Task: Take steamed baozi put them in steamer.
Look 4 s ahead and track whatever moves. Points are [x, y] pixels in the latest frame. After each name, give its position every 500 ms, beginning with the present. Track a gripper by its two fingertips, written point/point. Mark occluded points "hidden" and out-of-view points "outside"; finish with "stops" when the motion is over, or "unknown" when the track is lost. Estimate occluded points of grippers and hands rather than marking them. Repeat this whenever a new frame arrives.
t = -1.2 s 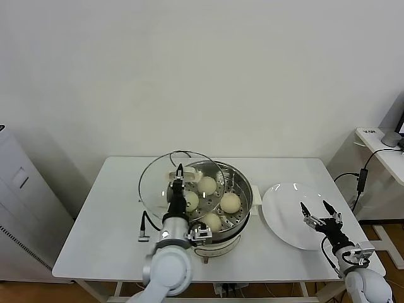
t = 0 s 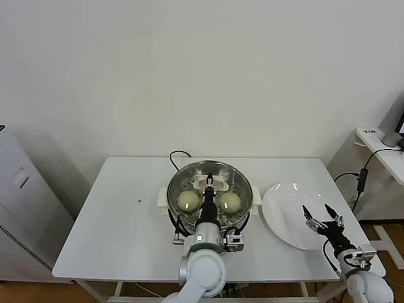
robot's left gripper: [214, 165]/[214, 166] [211, 167]/[211, 168] [205, 169]/[207, 179] [188, 143]/[209, 164] [126, 149]/[153, 156] [117, 169]/[142, 172] [115, 177]/[139, 178] [114, 180]/[138, 180] [114, 182]/[138, 182]
robot's right gripper: [335, 196]/[314, 196] [337, 197]/[315, 197] [336, 196]/[314, 196] [331, 194]/[310, 193] [333, 190]/[311, 188] [333, 192]/[310, 190] stops

